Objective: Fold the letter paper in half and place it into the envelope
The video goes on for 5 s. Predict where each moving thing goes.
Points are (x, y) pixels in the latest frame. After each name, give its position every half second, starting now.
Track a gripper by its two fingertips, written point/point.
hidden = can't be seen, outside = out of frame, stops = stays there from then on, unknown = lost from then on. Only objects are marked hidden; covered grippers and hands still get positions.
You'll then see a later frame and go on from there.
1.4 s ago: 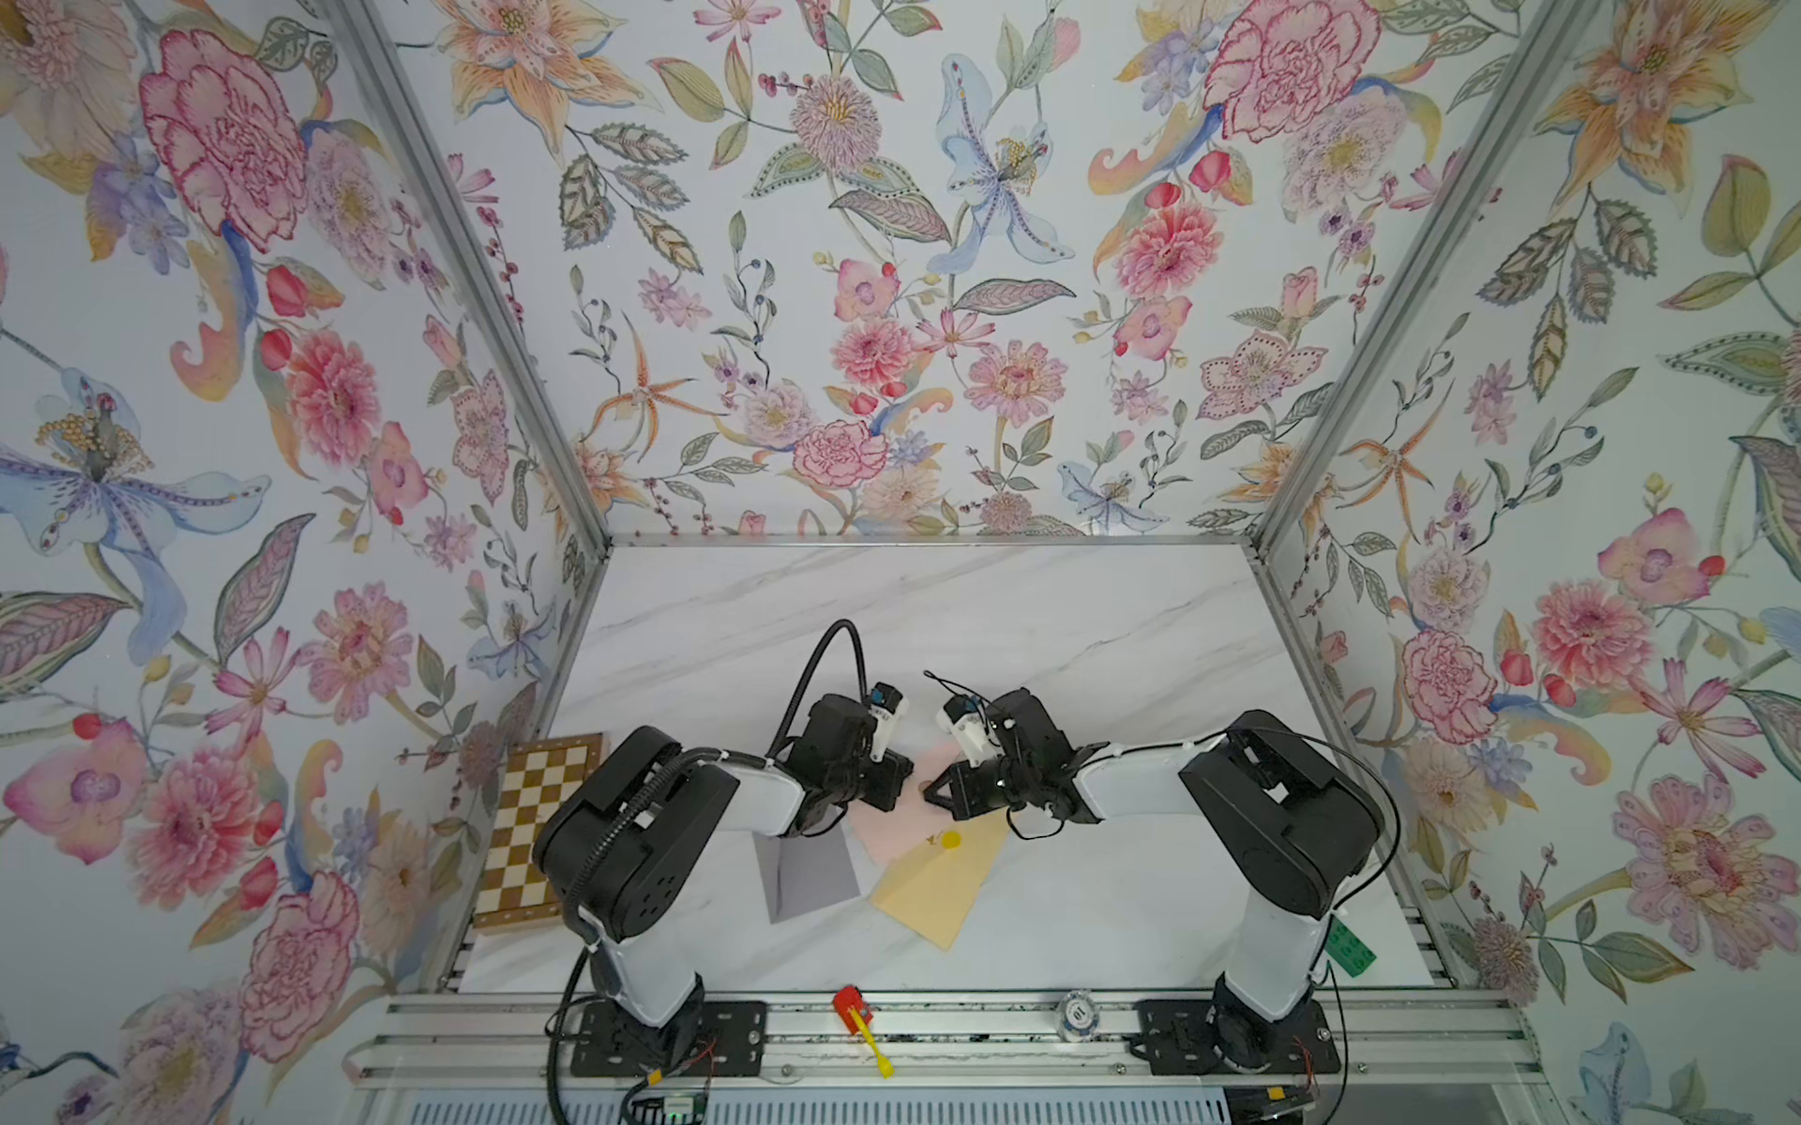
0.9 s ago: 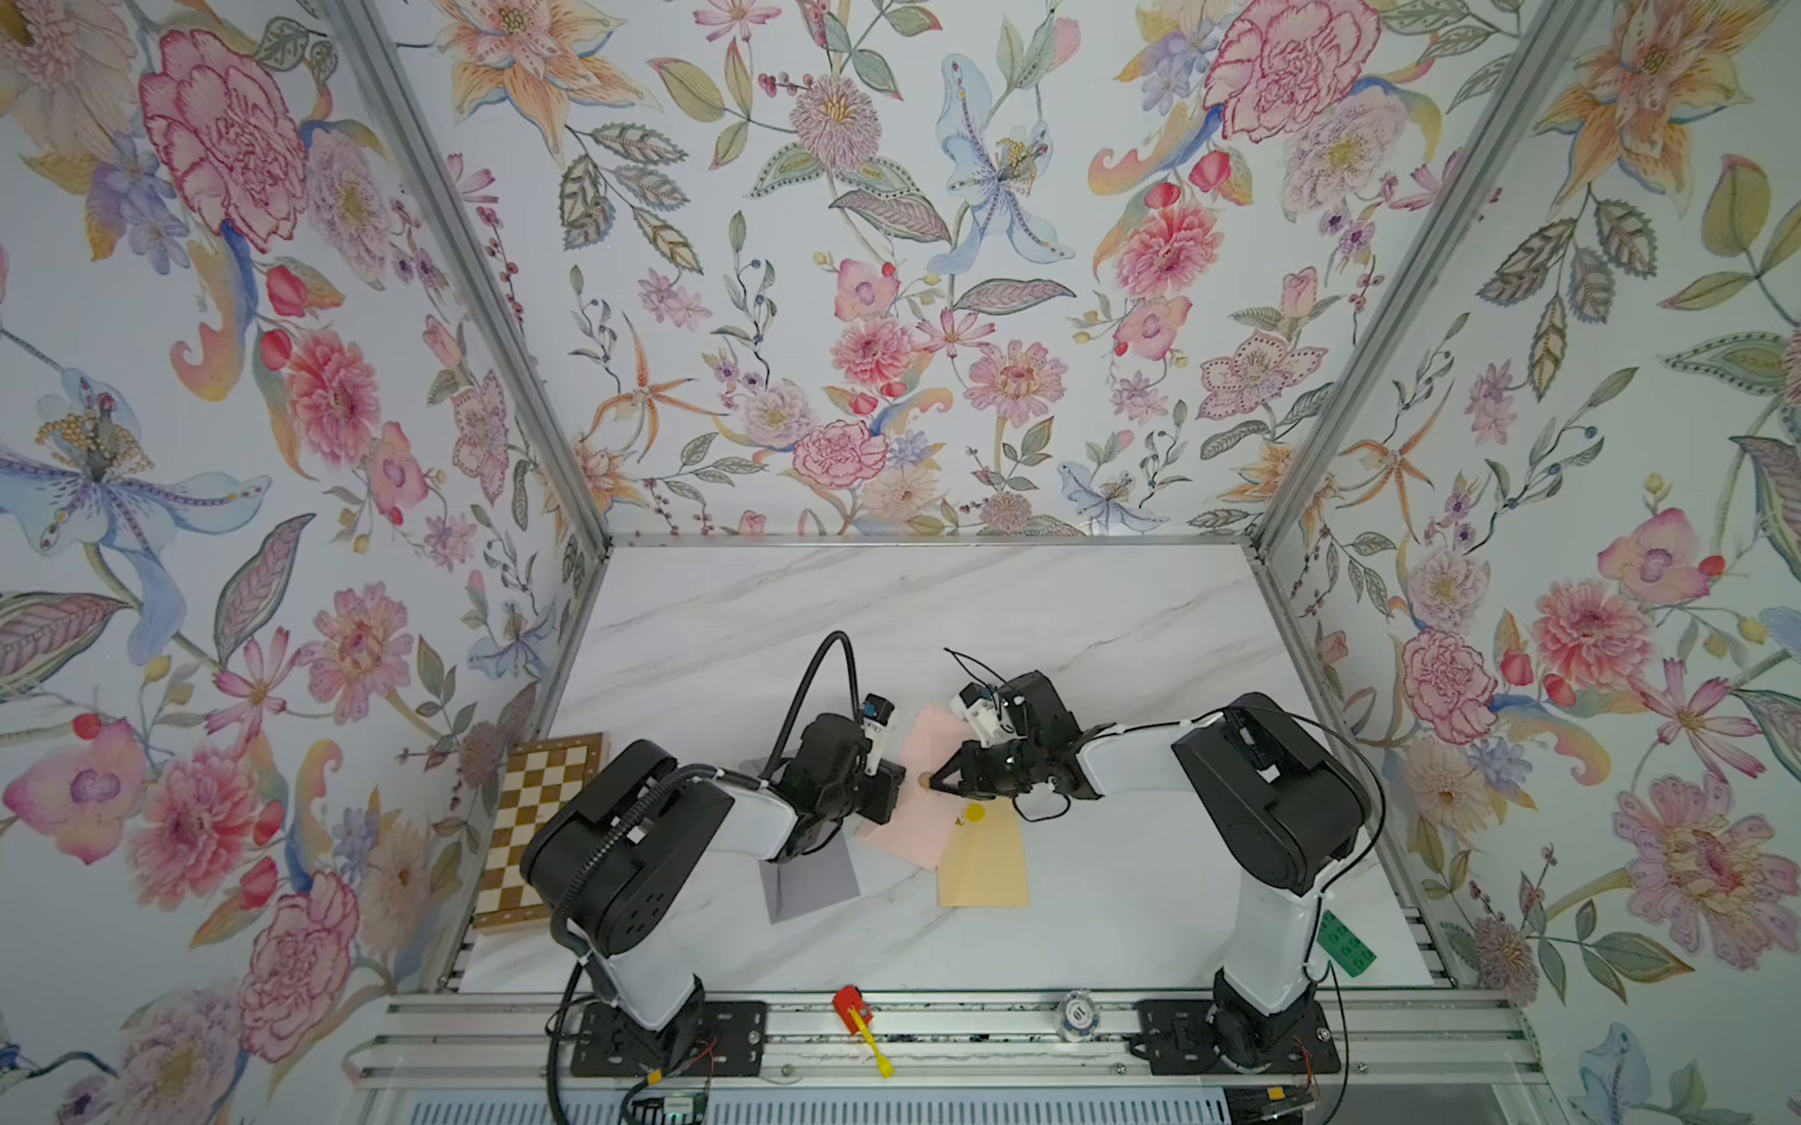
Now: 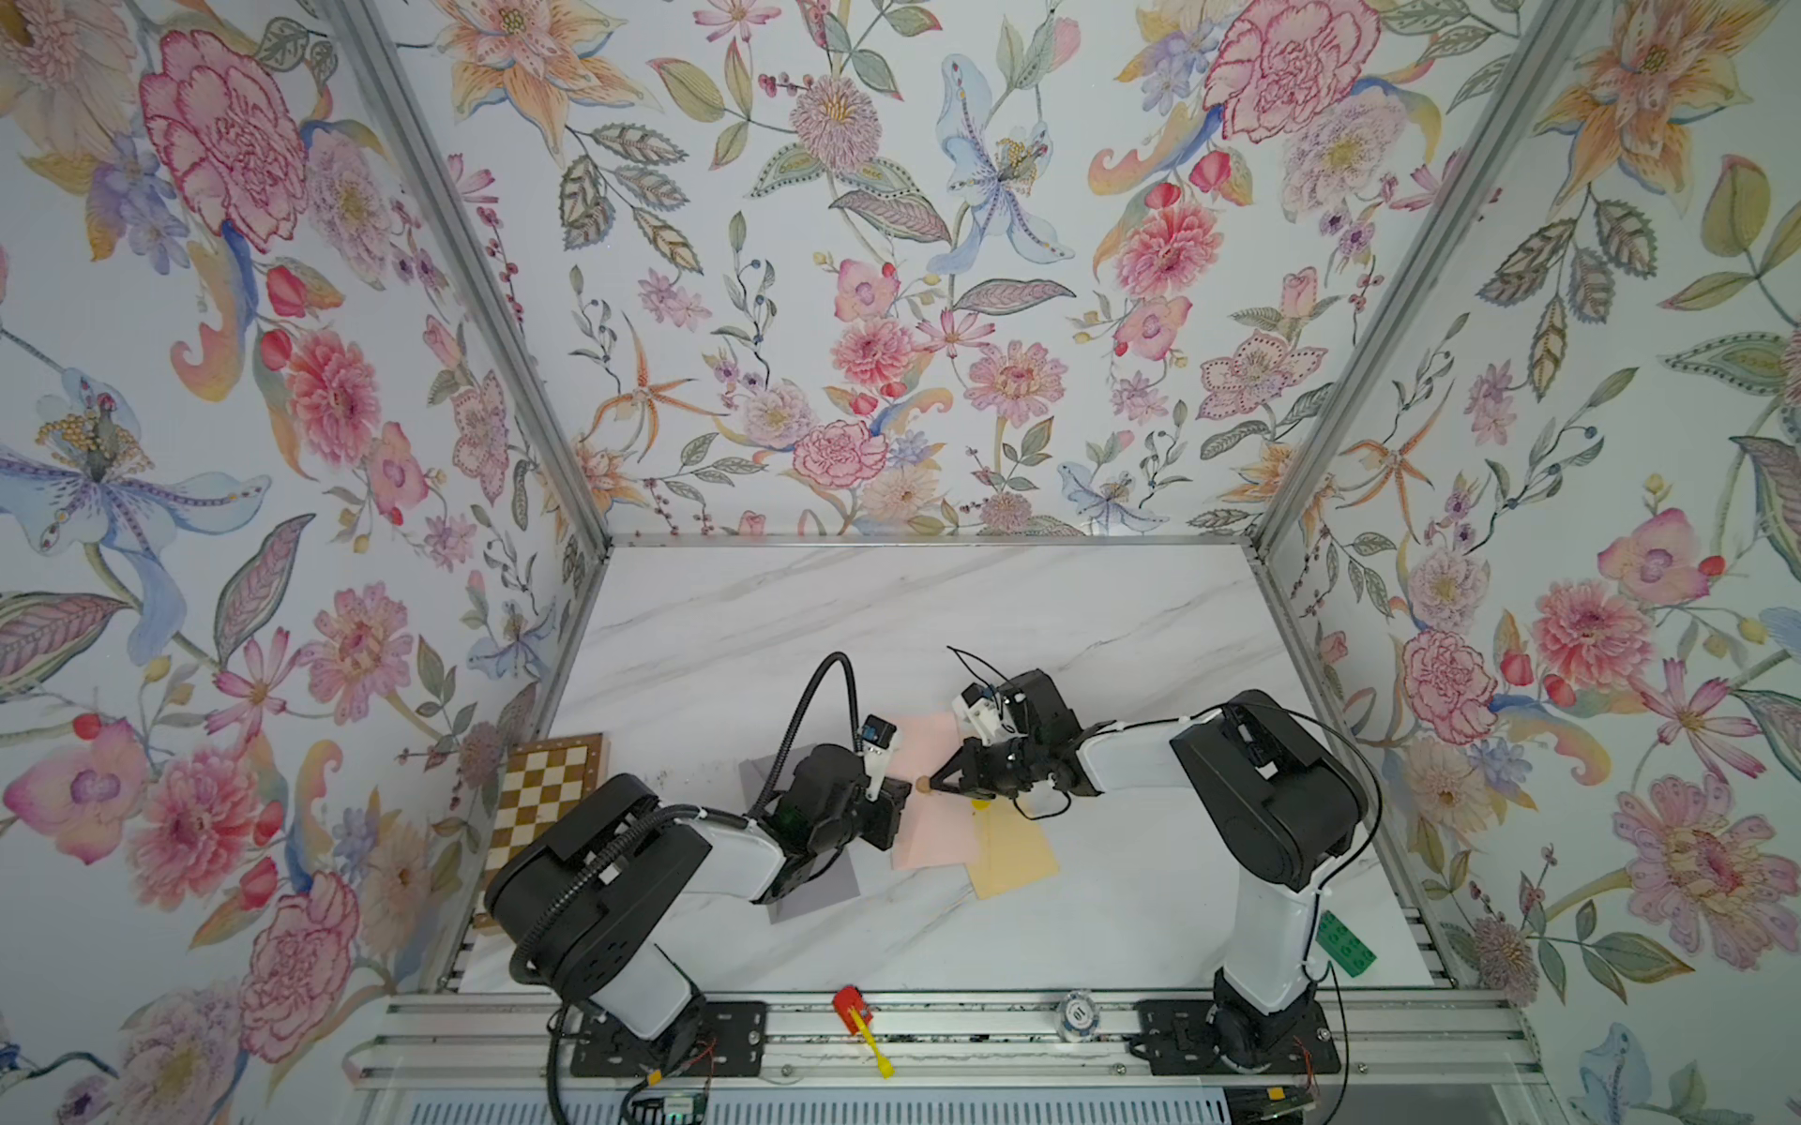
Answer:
left gripper: (903, 782)/(912, 787) (906, 783)/(915, 789) (909, 785)/(917, 790) (898, 776)/(912, 782) (843, 734)/(887, 738) (775, 703)/(848, 706) (671, 715)/(765, 722) (645, 727)/(732, 730) (650, 715)/(737, 717) (653, 691)/(740, 693) (642, 675)/(726, 675)
right gripper: (931, 787)/(929, 779) (933, 786)/(929, 777) (934, 782)/(929, 774) (947, 762)/(945, 753) (1012, 708)/(1026, 696) (1081, 677)/(1110, 664) (1150, 724)/(1182, 718) (1144, 704)/(1182, 699) (1140, 697)/(1182, 695) stops

